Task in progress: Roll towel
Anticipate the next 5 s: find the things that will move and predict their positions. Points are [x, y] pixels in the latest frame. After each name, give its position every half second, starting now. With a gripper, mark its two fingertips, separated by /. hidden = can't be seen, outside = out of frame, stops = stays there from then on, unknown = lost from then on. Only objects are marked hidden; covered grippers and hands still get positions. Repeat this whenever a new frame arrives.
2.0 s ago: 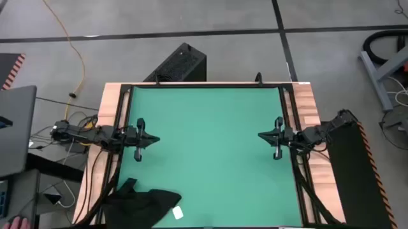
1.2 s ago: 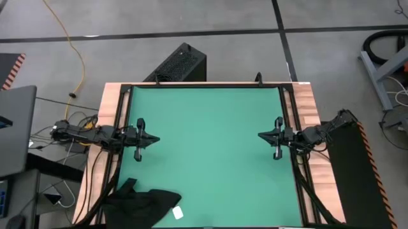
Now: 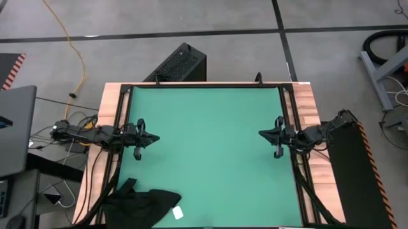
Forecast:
black towel: [140, 206] [140, 206] [140, 206] [140, 206] [140, 206] [140, 206] [142, 205] [155, 194] [189, 156] [209, 129] [204, 126]
robot's left gripper: [159, 137]/[159, 137] [158, 137]/[158, 140] [147, 151]/[149, 155] [137, 171]/[140, 176] [131, 176]/[135, 183] [128, 178]/[131, 186] [123, 180]/[123, 180] [171, 152]/[171, 152] [201, 117]/[201, 117] [203, 102]/[203, 102] [201, 93]/[201, 93]
robot's right gripper: [259, 133]/[259, 131] [260, 132]/[260, 131] [258, 136]/[258, 132] [258, 140]/[258, 134] [258, 140]/[258, 134] [258, 140]/[258, 134] [258, 140]/[258, 133] [258, 140]/[257, 133] [253, 141]/[253, 134] [239, 145]/[240, 139] [229, 157]/[230, 151]

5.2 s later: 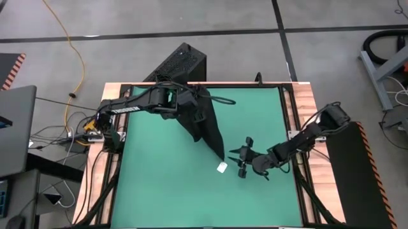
black towel: [202, 124] [202, 125] [202, 125] [204, 124] [204, 121] [207, 112] [204, 117] [200, 126] [198, 131] [202, 129] [204, 130]
robot's left gripper: [200, 90]/[200, 90] [200, 89]/[200, 89] [200, 89]/[200, 89] [202, 93]/[202, 93] [180, 90]/[180, 90] [175, 84]/[175, 84] [171, 79]/[171, 79] [169, 106]/[169, 106] [151, 95]/[151, 95] [148, 98]/[148, 98] [156, 106]/[156, 106]
robot's right gripper: [227, 158]/[228, 152] [214, 162]/[216, 156] [212, 162]/[215, 154] [217, 151]/[218, 151] [241, 123]/[241, 123] [263, 97]/[263, 97] [267, 91]/[267, 91] [260, 106]/[260, 106] [259, 87]/[259, 87] [251, 88]/[251, 88] [246, 99]/[246, 99]

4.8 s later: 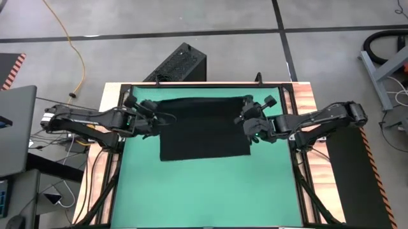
black towel: [204, 128] [204, 133] [204, 137] stops
robot's left gripper: [154, 102]/[154, 102] [157, 111]/[157, 111] [164, 122]/[164, 122] [167, 131]/[168, 132] [170, 131]/[172, 136] [165, 128]/[168, 133] [168, 127]/[170, 132] [170, 129]/[172, 133] [172, 132]/[173, 132] [175, 139]/[175, 139] [172, 150]/[172, 150]
robot's right gripper: [248, 96]/[248, 96] [245, 107]/[245, 107] [242, 121]/[242, 121] [242, 136]/[243, 135] [242, 147]/[244, 143] [242, 147]/[244, 143] [242, 147]/[244, 143] [242, 148]/[244, 143] [242, 146]/[243, 142] [241, 146]/[243, 141] [235, 149]/[237, 144]

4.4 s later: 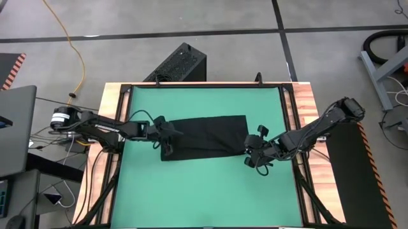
robot's left gripper: [176, 135]/[176, 136] [172, 149]/[172, 149] [176, 153]/[176, 153] [172, 158]/[172, 158] [171, 159]/[171, 159] [169, 162]/[169, 162] [165, 160]/[165, 165] [162, 137]/[166, 143] [154, 132]/[159, 136] [152, 130]/[158, 132] [156, 131]/[161, 134]
robot's right gripper: [241, 145]/[243, 141] [236, 147]/[238, 142] [235, 152]/[236, 148] [239, 153]/[240, 148] [242, 149]/[243, 145] [243, 148]/[243, 146] [242, 146]/[243, 143] [238, 138]/[239, 134] stops

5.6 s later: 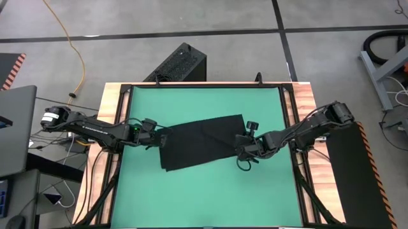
robot's right gripper: [237, 138]/[238, 135] [237, 138]/[238, 135] [237, 139]/[238, 135] [237, 140]/[238, 136] [237, 140]/[238, 136] [237, 140]/[238, 137] [237, 141]/[238, 137] [235, 146]/[236, 143] [241, 154]/[241, 148] [242, 152]/[242, 144] [243, 148]/[243, 142]

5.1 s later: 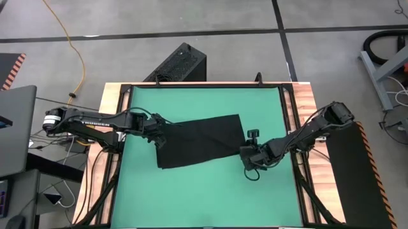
black towel: [200, 141] [200, 141] [200, 142] [200, 142] [200, 142] [200, 142] [200, 142] [201, 141] [202, 136] [203, 129] [203, 124]
robot's left gripper: [160, 131]/[160, 131] [160, 131]/[160, 131] [160, 133]/[160, 133] [160, 133]/[160, 133] [161, 133]/[161, 133] [162, 133]/[162, 133] [162, 133]/[162, 133] [162, 133]/[162, 133] [162, 128]/[162, 128] [159, 124]/[159, 124] [161, 109]/[161, 109]
robot's right gripper: [243, 147]/[243, 143] [237, 150]/[237, 149] [235, 157]/[234, 152] [239, 135]/[240, 130] [233, 115]/[233, 111] [235, 118]/[235, 114] [234, 115]/[234, 111] [234, 119]/[234, 116] [236, 117]/[236, 117] [238, 110]/[238, 110] [243, 101]/[243, 101]

